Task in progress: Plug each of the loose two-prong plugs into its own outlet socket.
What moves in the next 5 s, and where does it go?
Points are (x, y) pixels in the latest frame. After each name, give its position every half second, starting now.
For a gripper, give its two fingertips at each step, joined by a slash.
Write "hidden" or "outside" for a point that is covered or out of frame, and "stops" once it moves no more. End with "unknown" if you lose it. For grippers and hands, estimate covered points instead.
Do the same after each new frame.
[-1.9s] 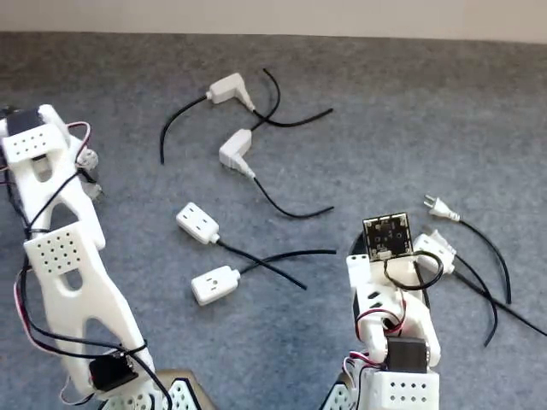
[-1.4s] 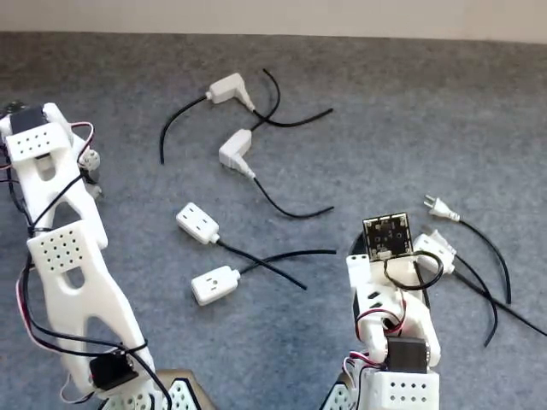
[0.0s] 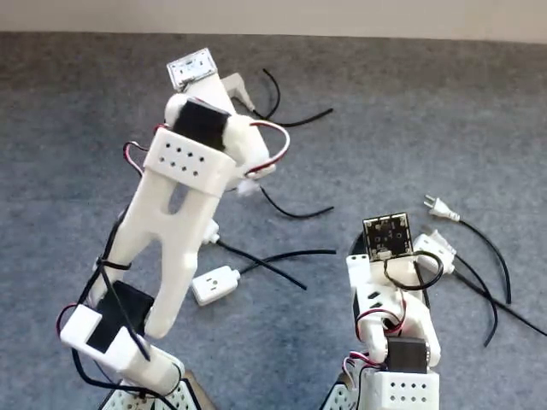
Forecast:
white two-prong plug with black cord: (224, 178) (244, 173) (263, 169) (238, 152) (216, 138) (208, 135) (201, 131) (196, 134) (199, 157) (202, 180) (202, 178)
left gripper: (239, 195)/(250, 179) (262, 189)/(271, 175) (285, 184)/(293, 170) (261, 167)/(268, 149) (240, 154)/(246, 133) (237, 154)/(242, 133) (233, 154)/(237, 134) (231, 154)/(234, 135) (235, 155)/(238, 137) stops
right gripper: (362, 233)/(368, 231) (362, 233)/(368, 231) (362, 233)/(368, 231) (360, 234)/(366, 232) (351, 231)/(358, 229) (314, 213)/(321, 210) (277, 195)/(284, 191) (249, 176)/(256, 171) (255, 156)/(264, 149) (261, 137)/(271, 127) (259, 145)/(279, 136)

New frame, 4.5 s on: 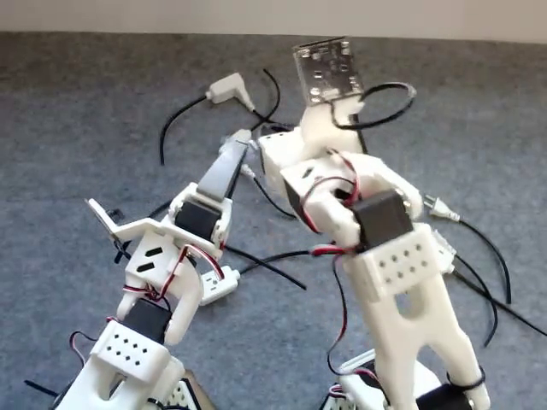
white two-prong plug with black cord: (202, 180) (202, 178) (201, 176) (198, 174) (198, 176) (200, 179) (203, 183) (212, 198) (224, 215) (232, 229) (230, 229)
left gripper: (238, 156)/(243, 138) (237, 156)/(239, 138) (235, 155)/(235, 138) (232, 154)/(232, 137) (232, 155)/(233, 138) (235, 158)/(237, 140) (238, 160)/(240, 141) (238, 177)/(240, 153) (238, 197)/(239, 166) (240, 215)/(243, 178) (249, 220)/(265, 184)
right gripper: (261, 137)/(271, 127) (259, 145)/(279, 136) (257, 151)/(286, 142) (255, 146)/(282, 136) (256, 140)/(282, 130) (258, 135)/(284, 124) (259, 129)/(286, 118) (269, 162)/(293, 148) (280, 205)/(300, 186) (289, 239)/(306, 215) (289, 238)/(303, 204)

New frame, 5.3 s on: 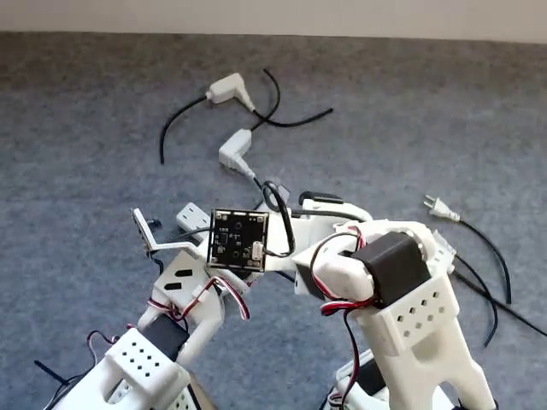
white two-prong plug with black cord: (229, 230) (224, 226) (224, 227) (224, 227) hidden (258, 280) (248, 292) (238, 304) (238, 304) (240, 304) (256, 257)
left gripper: (255, 224)/(279, 187) (250, 220)/(263, 174) (251, 223)/(267, 172) (251, 223)/(267, 172) (251, 223)/(267, 172) (232, 213)/(239, 167) (153, 235)/(153, 201) (75, 263)/(70, 241) (60, 278)/(50, 257) stops
right gripper: (289, 237)/(301, 198) (283, 249)/(301, 213) (273, 256)/(289, 221) (273, 256)/(289, 221) (273, 256)/(286, 232) (293, 252)/(303, 229) (284, 273)/(291, 249) (272, 298)/(276, 272) (278, 307)/(281, 280) (281, 308)/(282, 286) (286, 280)/(291, 265)

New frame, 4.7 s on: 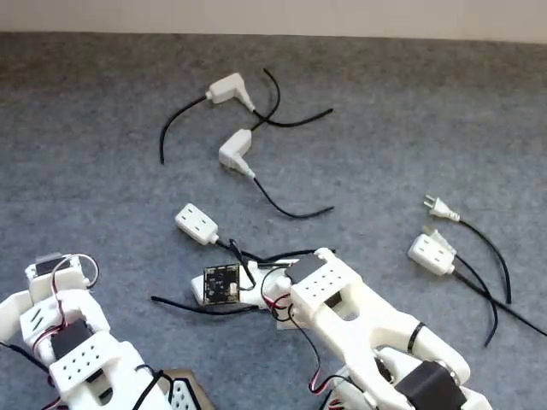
white two-prong plug with black cord: (240, 306) (267, 224) (327, 193) (335, 201) (342, 207) (342, 208) (350, 150) (343, 115) (356, 112) (316, 128) (313, 128)
white outlet socket with black cord: (237, 277) (236, 263) (234, 255) (234, 255) (234, 255) (234, 255) (234, 255) (234, 255) (234, 255) hidden (234, 255)
left gripper: (60, 278)/(50, 257) (60, 278)/(50, 257) (60, 278)/(50, 257) (63, 276)/(54, 255) (66, 274)/(57, 253) (66, 274)/(57, 253) (67, 266)/(59, 245) (94, 201)/(93, 181) (208, 167)/(216, 157) (303, 191)/(312, 196) (330, 224)/(337, 231)
right gripper: (281, 308)/(281, 292) (289, 261)/(297, 247) (340, 227)/(356, 220) (347, 235)/(362, 227) (352, 242)/(368, 233) (353, 243)/(368, 234) (360, 188)/(377, 180) (347, 162)/(366, 157) (343, 162)/(372, 161) (305, 181)/(332, 175) (302, 184)/(328, 175)

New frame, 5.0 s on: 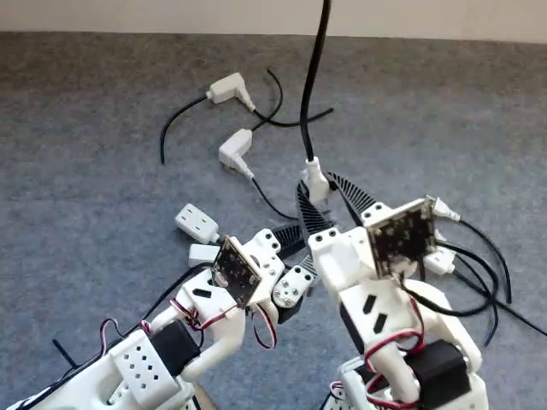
white two-prong plug with black cord: (313, 128) (328, 151) (352, 230) (357, 254) (348, 257) (345, 261) (347, 253) (349, 242) (329, 225) (277, 202) (229, 175)
left gripper: (330, 224)/(337, 231) (328, 215)/(335, 221) (312, 209)/(318, 215) (312, 203)/(315, 210) (310, 204)/(313, 211) (312, 208)/(314, 215) (303, 206)/(307, 212) (292, 202)/(297, 206) (235, 212)/(241, 215) (111, 246)/(117, 246) (37, 267)/(43, 266)
right gripper: (302, 184)/(328, 175) (297, 196)/(323, 187) (301, 211)/(325, 201) (304, 221)/(326, 210) (297, 228)/(320, 217) (298, 234)/(321, 222) (297, 224)/(320, 212) (294, 211)/(318, 198) (278, 207)/(300, 195) (241, 218)/(261, 208) (210, 214)/(227, 205)

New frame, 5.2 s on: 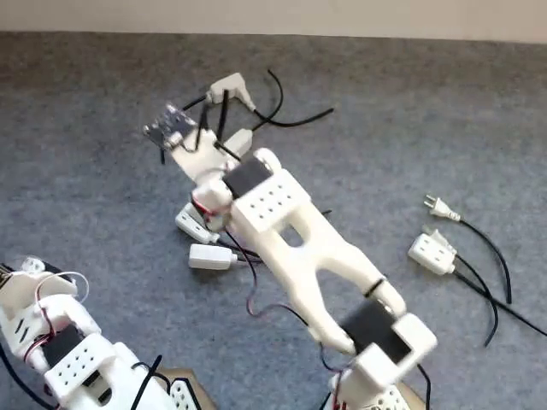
white two-prong plug with black cord: (214, 162) (183, 155) (169, 178) (168, 170) (176, 166) (174, 167) (170, 171) (164, 176) (161, 181) (160, 176) (159, 167)
left gripper: (37, 269)/(43, 268) (66, 266)/(72, 264) (85, 261)/(91, 259) (88, 256)/(94, 255) stops
right gripper: (201, 203)/(217, 195) (174, 197)/(189, 188) (169, 218)/(183, 207) (171, 212)/(184, 201) (176, 208)/(189, 196) (175, 209)/(188, 198) (175, 212)/(187, 200) (176, 214)/(185, 200) (178, 218)/(183, 202) (175, 214)/(182, 199) (171, 207)/(179, 192)

